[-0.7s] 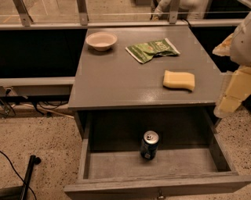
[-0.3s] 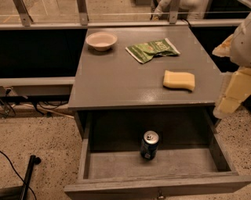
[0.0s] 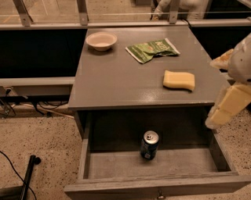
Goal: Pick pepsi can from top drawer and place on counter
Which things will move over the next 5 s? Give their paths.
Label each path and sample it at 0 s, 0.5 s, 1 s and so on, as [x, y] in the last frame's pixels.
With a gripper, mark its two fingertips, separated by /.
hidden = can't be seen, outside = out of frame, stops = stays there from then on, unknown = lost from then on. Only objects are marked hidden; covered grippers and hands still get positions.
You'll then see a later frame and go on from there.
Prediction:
blue pepsi can: [149, 145] [149, 145] [149, 145] [149, 145] [149, 145] [149, 145] [149, 145] [149, 145] [149, 145] [150, 142] [153, 138]
robot gripper: [208, 125]/[211, 63] [188, 164]/[194, 105] [181, 179]/[191, 121] [180, 180]/[193, 124] [173, 177]/[188, 129] [168, 176]/[184, 130] [161, 168]/[178, 125] [151, 158]/[169, 121] [140, 149]/[153, 124] [141, 144]/[150, 127] [145, 140]/[152, 123]

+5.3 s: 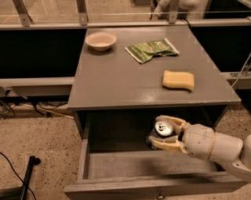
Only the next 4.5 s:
blue pepsi can: [159, 134] [169, 120] [164, 101] [150, 80] [136, 60] [126, 66] [115, 73] [114, 73] stops
robot gripper: [150, 139]/[157, 118] [159, 127]/[165, 103] [153, 107]/[159, 83] [141, 83]/[147, 61] [128, 60]/[134, 39] [117, 66]/[123, 48] [107, 71]/[112, 56] [105, 74]/[111, 55] [105, 80]/[113, 52] [121, 73]/[128, 39]

